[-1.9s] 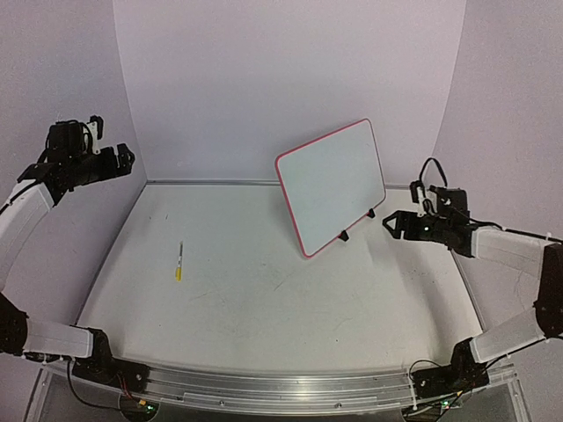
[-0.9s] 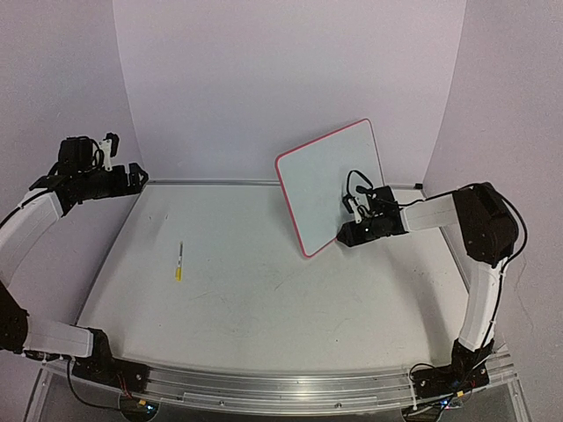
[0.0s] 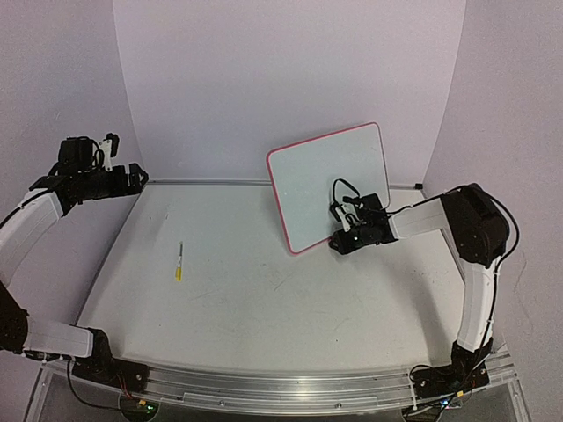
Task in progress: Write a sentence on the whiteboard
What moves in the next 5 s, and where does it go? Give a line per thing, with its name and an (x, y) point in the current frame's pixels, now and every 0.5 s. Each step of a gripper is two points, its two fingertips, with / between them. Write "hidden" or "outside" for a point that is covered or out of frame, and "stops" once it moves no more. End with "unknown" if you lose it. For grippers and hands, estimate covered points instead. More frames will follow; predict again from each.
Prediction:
red-framed whiteboard: (329, 187) (328, 186) (325, 191) (303, 206) (284, 217) (278, 220) stops
white marker pen: (179, 258) (179, 258) (179, 258) (179, 258) (179, 258) (179, 258) (179, 258) (179, 258) (179, 258) (178, 253) (162, 173)
yellow marker cap: (179, 274) (179, 274) (179, 274) (179, 274) (179, 274) (179, 274) (179, 274) (179, 274) (179, 274) (176, 269) (158, 198)
left gripper: (148, 178)/(145, 175) (148, 178)/(145, 175) (148, 178)/(146, 175) (150, 180)/(147, 177) (150, 182)/(148, 179) (151, 190)/(149, 187) (173, 246)/(174, 241) (177, 271)/(182, 267) (175, 275)/(181, 272) (175, 269)/(179, 267) (159, 199)/(160, 196)
right gripper: (329, 244)/(333, 238) (325, 242)/(330, 236) (315, 247)/(320, 243) (286, 268)/(292, 264) (267, 283)/(274, 279) (266, 285)/(273, 281) (302, 272)/(305, 267) (320, 264)/(322, 260) (319, 265)/(320, 261) (317, 264)/(320, 260) (323, 233)/(324, 228)

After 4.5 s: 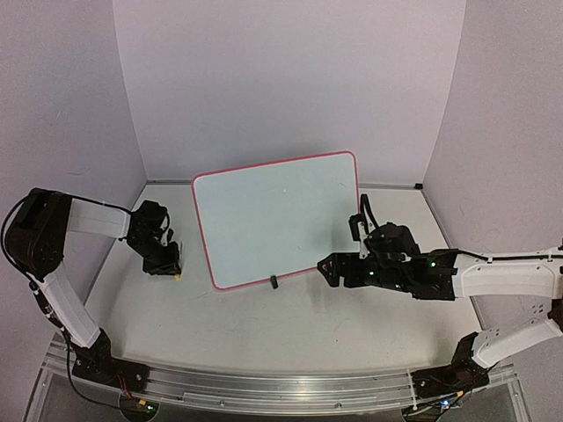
white marker pen: (179, 258) (163, 179) (207, 200) (262, 246) (280, 260) (285, 265) (291, 269) (291, 270) (295, 268) (300, 266) (326, 243)
yellow marker cap: (178, 273) (159, 203) (192, 225) (236, 267) (252, 279) (256, 283) (261, 287) (261, 288) (264, 284) (269, 283) (247, 285)
left gripper: (176, 273)/(180, 272) (160, 204)/(161, 201) (193, 225)/(194, 221) (237, 268)/(239, 264) (252, 281)/(255, 277) (256, 285)/(259, 281) (261, 289)/(263, 284) (261, 290)/(264, 285) (262, 296)/(266, 289) (270, 291)/(273, 284) (251, 289)/(253, 283)
right gripper: (317, 266)/(319, 262) (323, 235)/(323, 230) (307, 239)/(306, 234) (291, 261)/(289, 255) (285, 270)/(283, 264) (282, 272)/(279, 266) (278, 274)/(276, 269) (280, 277)/(277, 271) (284, 273)/(281, 269) (288, 271)/(286, 267) (319, 245)/(317, 240)

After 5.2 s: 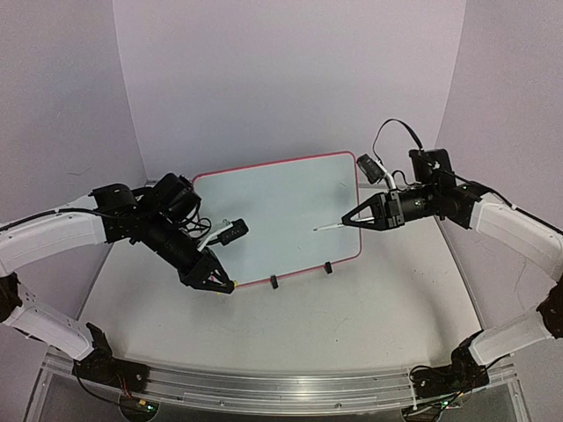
white marker pen: (345, 224) (363, 230) (363, 239) (359, 243) (353, 245) (327, 237) (267, 226) (242, 215) (233, 209) (229, 208) (229, 207)
yellow marker cap: (227, 288) hidden hidden hidden (185, 301) stops
left gripper: (230, 291)/(233, 285) (196, 300)/(199, 295) (194, 304)/(197, 300) (198, 305)/(203, 299) (202, 297)/(206, 289) (192, 220)/(191, 216) (205, 224)/(206, 218) (200, 210)/(200, 207) (200, 211)/(200, 208) (202, 213)/(202, 209) (205, 214)/(205, 210)
right gripper: (343, 222)/(342, 218) (359, 230)/(359, 226) (359, 237)/(359, 233) (353, 242)/(353, 238) (348, 244)/(348, 240) (321, 237)/(321, 232) (260, 226)/(260, 222) (235, 214)/(235, 210) (226, 208)/(226, 204) (222, 207)/(222, 203) (222, 206)/(222, 202)

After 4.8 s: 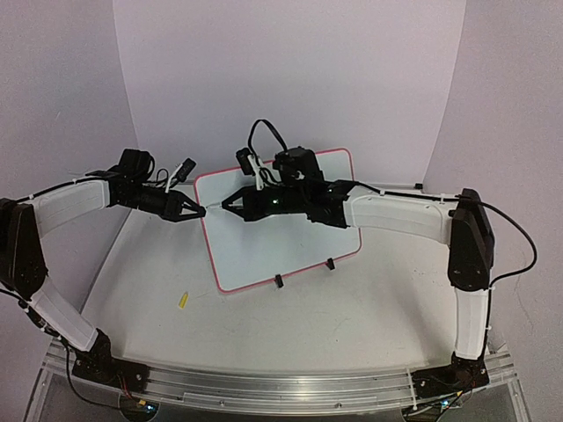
white marker pen: (229, 207) (229, 207) (228, 206) (227, 198) (229, 194) (237, 203) (238, 205) (240, 197) (240, 190) (242, 194) (247, 203)
right gripper: (222, 207)/(222, 202) (222, 206)/(222, 202) (221, 205)/(221, 202) (219, 197)/(220, 194) (221, 194)/(222, 189) (229, 205)/(229, 201) (230, 206)/(231, 202) (231, 198)/(232, 194) (232, 190)/(233, 187) (234, 196)/(235, 191) (239, 203)/(239, 199)

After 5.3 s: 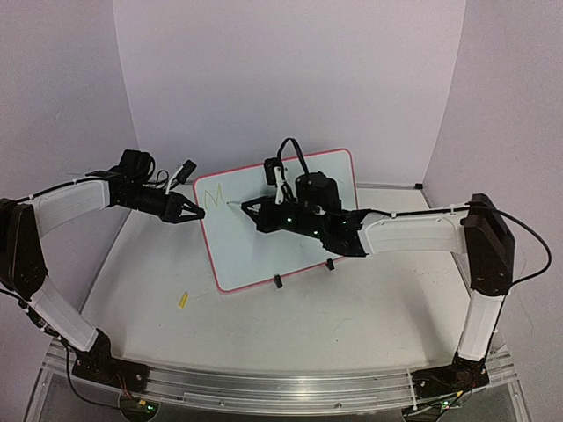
white marker pen: (249, 207) (251, 196) (251, 195) (248, 198) (247, 199) (248, 205) (251, 203) (248, 199) (249, 195) (254, 192) (254, 197)
right gripper: (241, 207)/(242, 203) (243, 194)/(244, 190) (243, 194)/(244, 190) (241, 198)/(241, 195) (239, 200)/(239, 197) (240, 206)/(241, 202) (243, 203)/(244, 200) (240, 199)/(241, 195) (241, 195)/(242, 192) (246, 191)/(247, 187) (246, 197)/(247, 193)

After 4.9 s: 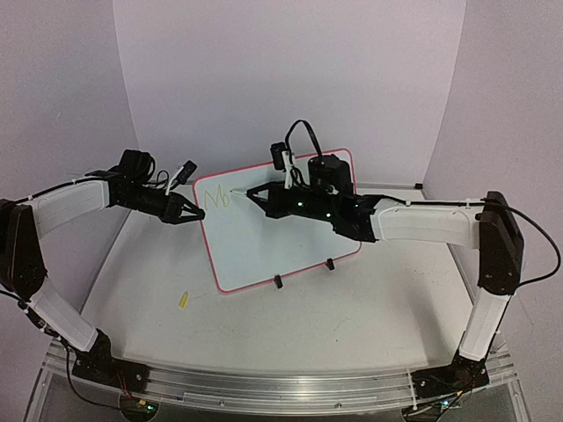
white marker pen: (254, 195) (253, 199) (251, 198) (253, 207) (254, 201) (255, 198) stops
right gripper: (246, 194)/(247, 191) (245, 199)/(245, 195) (243, 198)/(243, 194) (246, 207)/(246, 203) (246, 202)/(247, 197) (247, 198)/(248, 194) stops

